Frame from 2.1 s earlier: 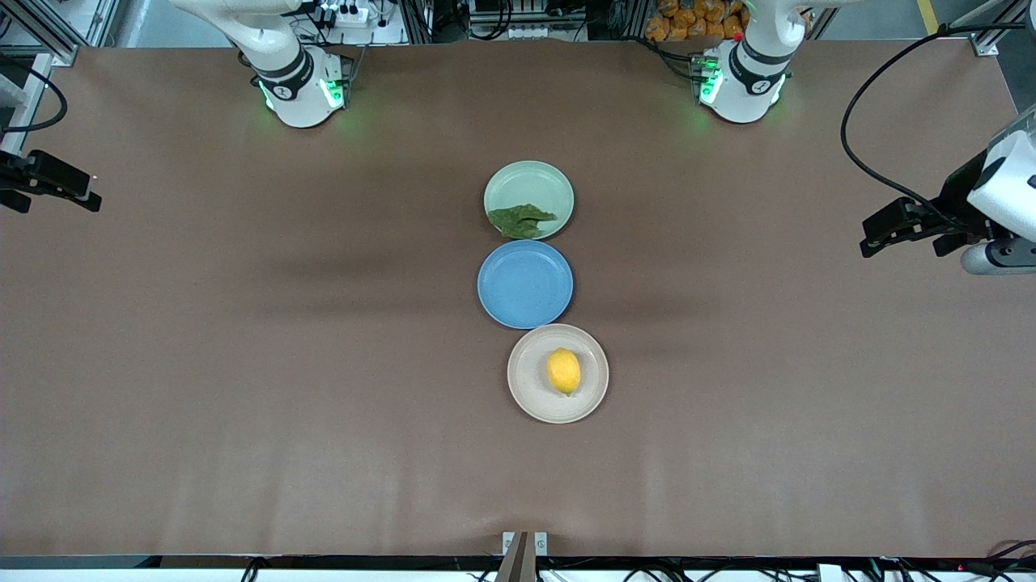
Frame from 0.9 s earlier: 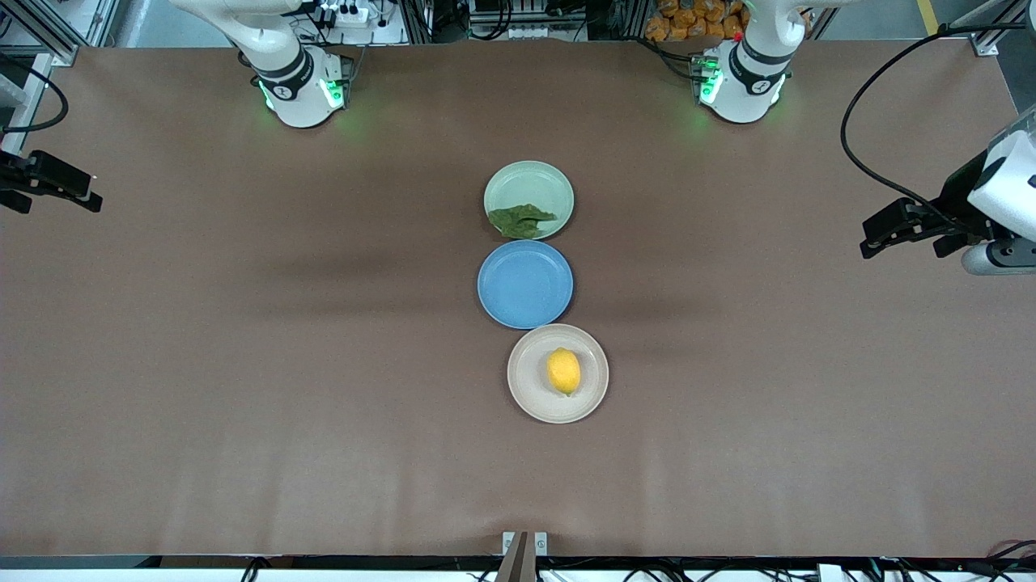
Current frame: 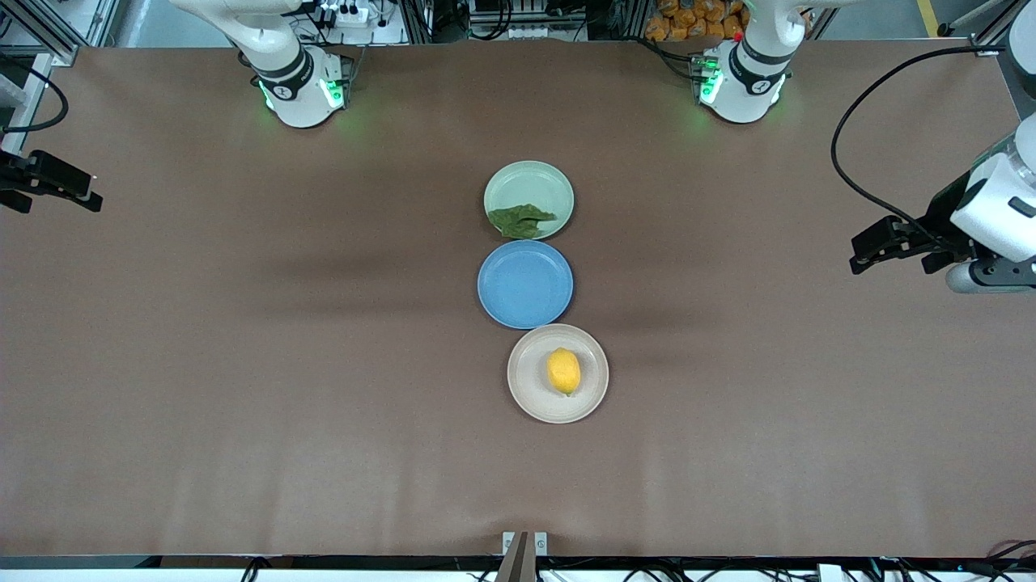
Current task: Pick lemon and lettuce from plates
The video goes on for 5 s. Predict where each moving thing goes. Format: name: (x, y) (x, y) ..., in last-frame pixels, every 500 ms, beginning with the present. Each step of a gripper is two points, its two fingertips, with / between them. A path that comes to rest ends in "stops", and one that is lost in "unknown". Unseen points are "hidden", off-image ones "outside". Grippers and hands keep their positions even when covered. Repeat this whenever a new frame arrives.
robot's left gripper: (855, 269)/(922, 267) (828, 287)/(893, 288) (752, 309)/(811, 315) (674, 339)/(727, 341) (618, 353)/(668, 354) (585, 367)/(631, 368) (570, 374)/(614, 372) (554, 377)/(594, 371) (538, 372)/(579, 365) stops
robot's right gripper: (33, 207)/(98, 205) (33, 206)/(98, 205) (37, 207)/(102, 206) (60, 210)/(123, 207) (116, 208)/(176, 210) (186, 193)/(238, 200) (246, 174)/(296, 183) (313, 179)/(360, 192) (386, 193)/(429, 208) (434, 212)/(473, 225) (454, 216)/(492, 230)

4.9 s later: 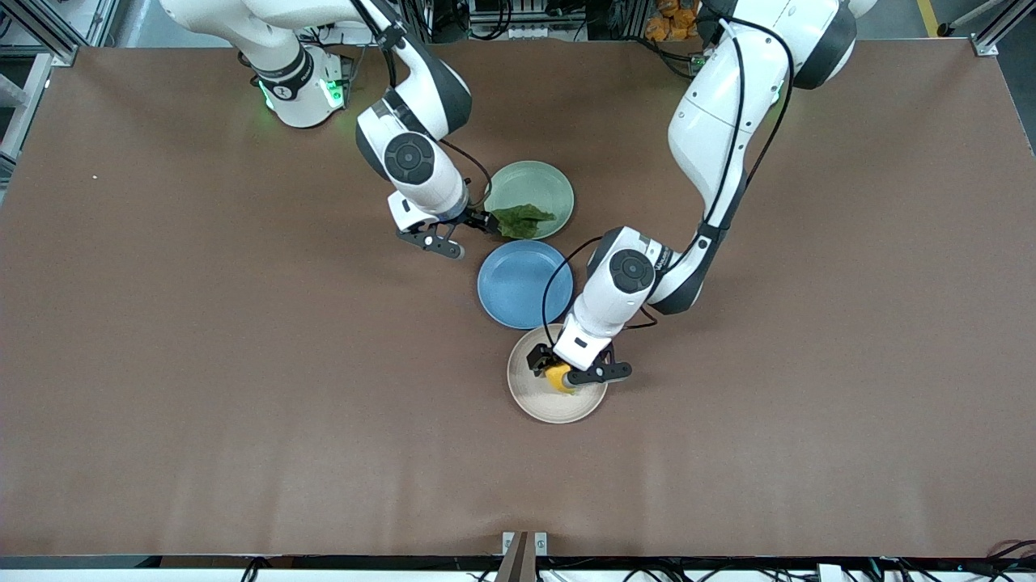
yellow lemon: (563, 372) (563, 372) (565, 377) (614, 375) (709, 373) (764, 361) stops
green lettuce leaf: (520, 220) (520, 220) (520, 220) (520, 220) (520, 220) (521, 220) (525, 221) (520, 226) (488, 243) (440, 266) (343, 309)
robot's left gripper: (536, 373)/(575, 367) (538, 374)/(574, 369) (545, 378)/(571, 374) (587, 375)/(615, 369) (687, 368)/(716, 363) (743, 352)/(772, 349) (747, 357)/(774, 353) (740, 360)/(766, 355) (743, 368)/(784, 362) (771, 355)/(818, 348) (794, 323)/(846, 316)
robot's right gripper: (446, 215)/(485, 228) (472, 215)/(507, 232) (485, 205)/(519, 224) (492, 211)/(525, 229) (498, 204)/(531, 222) (503, 206)/(532, 222) (522, 213)/(526, 215) (529, 214)/(530, 215) (510, 215)/(512, 216) (442, 259)/(444, 260) (346, 303)/(347, 304)

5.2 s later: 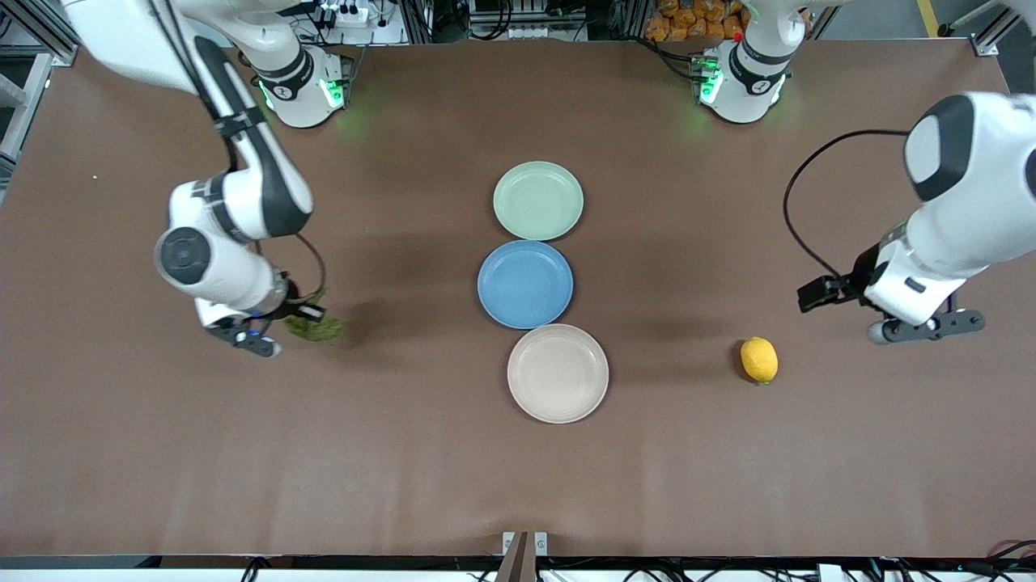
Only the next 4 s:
green lettuce leaf: (311, 323) (232, 345) (200, 364) (240, 378) stops
robot's left gripper: (804, 307)/(858, 300) (838, 254)/(900, 247) (856, 216)/(924, 213) (860, 212)/(929, 209) (860, 225)/(928, 221) (860, 229)/(928, 225) (859, 231)/(926, 227) stops
robot's right gripper: (309, 314)/(310, 314) (217, 338)/(219, 338) (182, 350)/(195, 353) (173, 338)/(219, 346) (161, 298)/(213, 303) (144, 282)/(199, 283) (82, 261)/(146, 260) (26, 220)/(98, 219) (30, 203)/(99, 201)

